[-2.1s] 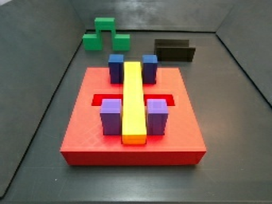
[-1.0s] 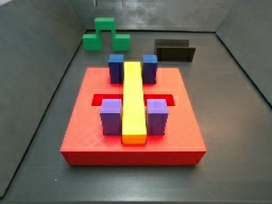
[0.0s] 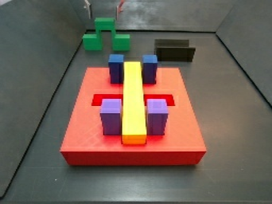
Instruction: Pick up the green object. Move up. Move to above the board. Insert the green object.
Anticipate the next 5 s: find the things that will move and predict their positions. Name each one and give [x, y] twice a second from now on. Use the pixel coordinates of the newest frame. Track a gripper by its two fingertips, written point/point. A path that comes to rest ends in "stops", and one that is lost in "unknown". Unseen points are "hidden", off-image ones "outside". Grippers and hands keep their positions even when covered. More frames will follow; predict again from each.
green arch-shaped block: [106, 34] [106, 34] [106, 34] [105, 34] [104, 34] [103, 33] [103, 33] [103, 34] [102, 23] hidden hidden
gripper: [117, 20]/[91, 18] [115, 27]/[91, 25] [115, 32]/[91, 30] [115, 34]/[91, 32] [115, 33]/[91, 31] [108, 31]/[97, 30] [108, 32]/[97, 32] [109, 31]/[98, 30] [107, 18]/[95, 18] outside outside

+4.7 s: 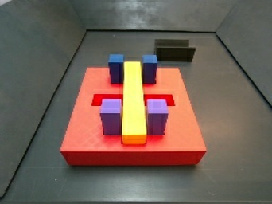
green arch-shaped block: hidden hidden hidden hidden [149, 12] [143, 42] [134, 65] [131, 72] [131, 77] [133, 79] [135, 79]
gripper: outside outside outside outside [163, 1]/[135, 0] [158, 41]/[135, 40] [143, 62]/[122, 62] [139, 68]/[118, 68] [140, 74]/[120, 74] [143, 77]/[123, 76] [145, 76]/[125, 76]

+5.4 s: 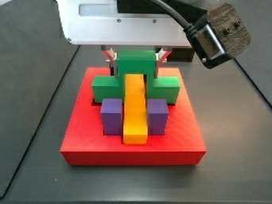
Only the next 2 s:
green arch-shaped block: [136, 78] [135, 80] [134, 82] [134, 84] [133, 86]
gripper: [146, 75]/[126, 75] [144, 77]/[124, 77] [144, 77]/[124, 77] [144, 77]/[124, 78] [142, 84]/[123, 84]

